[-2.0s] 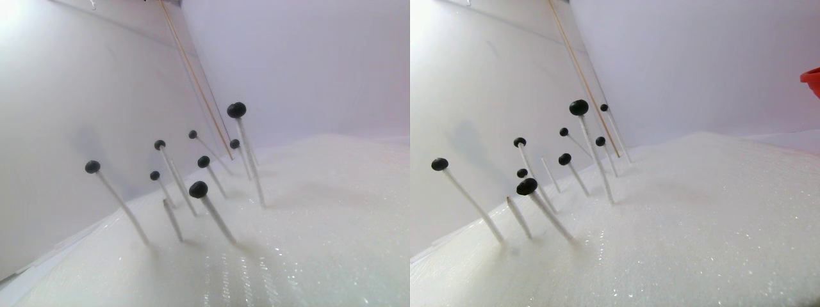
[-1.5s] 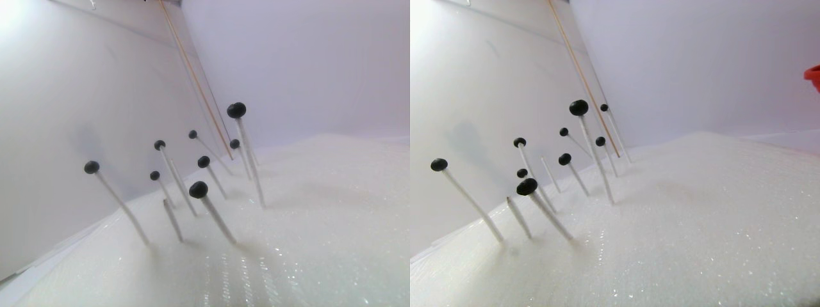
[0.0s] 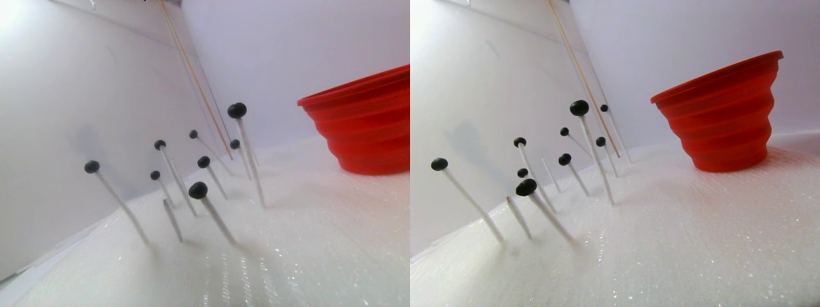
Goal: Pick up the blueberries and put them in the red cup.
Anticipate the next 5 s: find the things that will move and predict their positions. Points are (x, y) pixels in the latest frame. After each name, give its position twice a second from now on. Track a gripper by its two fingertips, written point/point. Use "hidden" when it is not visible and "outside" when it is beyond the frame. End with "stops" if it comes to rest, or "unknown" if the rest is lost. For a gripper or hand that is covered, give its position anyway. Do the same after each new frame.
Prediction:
black gripper with red fingertips: outside outside outside outside outside outside outside outside outside (188, 35)/(217, 33) (196, 67)/(225, 64)

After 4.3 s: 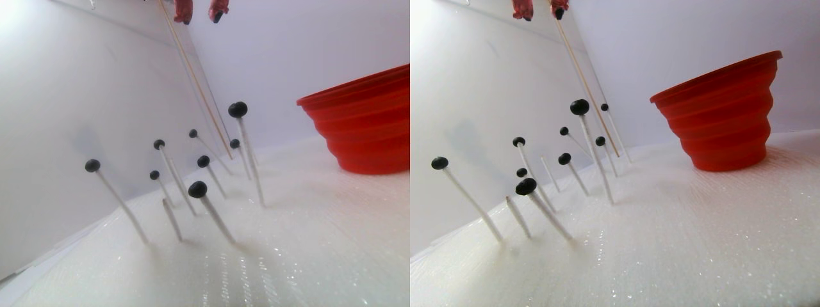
black gripper with red fingertips: (184, 22)/(214, 20) (193, 54)/(222, 52) (201, 81)/(229, 79) (207, 91)/(234, 88) (211, 101)/(239, 96) (214, 109)/(242, 103) (217, 116)/(246, 110) (218, 120)/(247, 113) (219, 124)/(247, 116) (221, 119)/(248, 113) (222, 111)/(249, 106)

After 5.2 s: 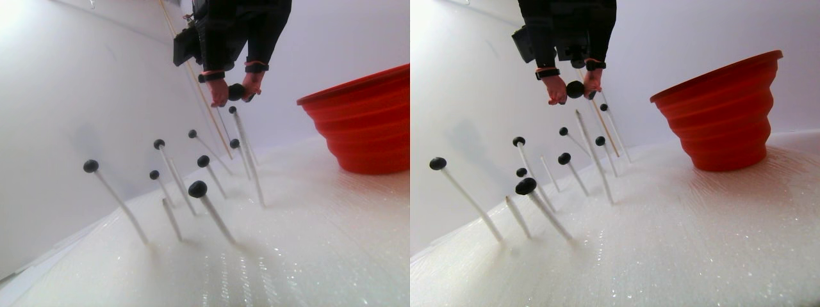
blueberry: (236, 92) (257, 78) (282, 64) (311, 50) (335, 54) (342, 60) hidden hidden hidden hidden hidden
black gripper with red fingertips: (222, 104)/(249, 98) (243, 91)/(270, 85) (266, 78)/(294, 72) (296, 65)/(323, 57) (320, 70)/(348, 61) (325, 75)/(354, 65) (319, 73)/(350, 63) (303, 71)/(333, 61) (277, 74)/(305, 65) (251, 77)/(277, 70) (235, 84)/(258, 78)

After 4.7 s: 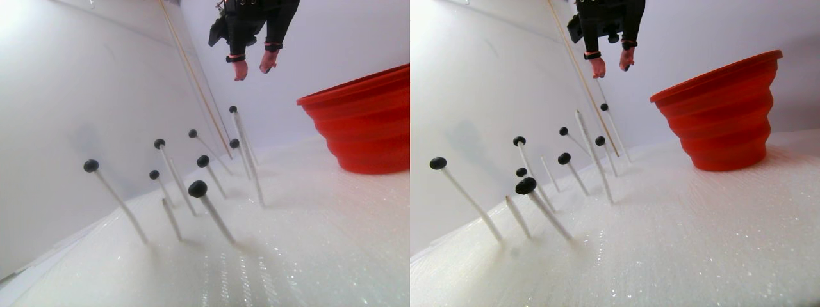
black gripper with red fingertips: (241, 78)/(265, 72) (231, 88)/(254, 82) (221, 97)/(243, 92) (216, 110)/(238, 104) (214, 125)/(237, 118) (218, 138)/(241, 131) (224, 143)/(245, 134) (225, 147)/(247, 138) stops

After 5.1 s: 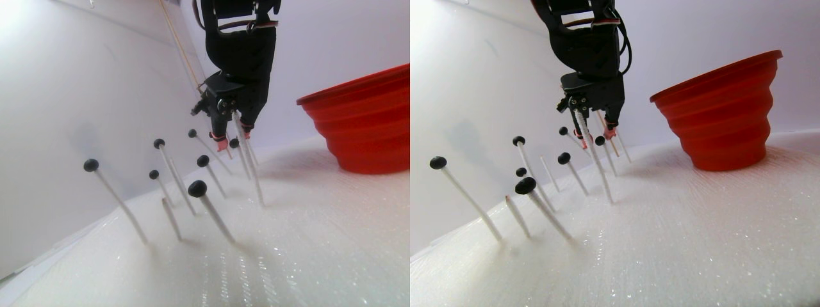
blueberry: (236, 145) (236, 145) (236, 145) (236, 142) (236, 138) (236, 130) (241, 121) (256, 111) (270, 101) (283, 94) (296, 88)
black gripper with red fingertips: (223, 150)/(245, 141) (223, 152)/(246, 143) (225, 152)/(246, 143) (226, 150)/(245, 142) (227, 147)/(245, 139) (227, 138)/(245, 130) (232, 129)/(251, 122) (246, 120)/(265, 113) (260, 111)/(280, 105) (272, 104)/(293, 98) (284, 99)/(306, 93)

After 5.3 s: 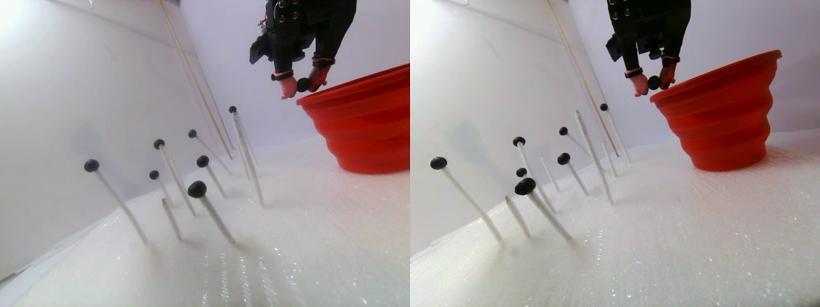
blueberry: (304, 84) (327, 82) hidden hidden hidden hidden hidden hidden hidden hidden hidden
black gripper with red fingertips: (291, 96)/(314, 90) (314, 95)/(340, 87) (307, 82)/(337, 72) (287, 83)/(314, 74) (264, 75)/(288, 68) (245, 70)/(265, 63) (231, 74)/(250, 67) (223, 87)/(242, 81) (220, 100)/(240, 93) (222, 111)/(240, 104) (222, 113)/(240, 105)

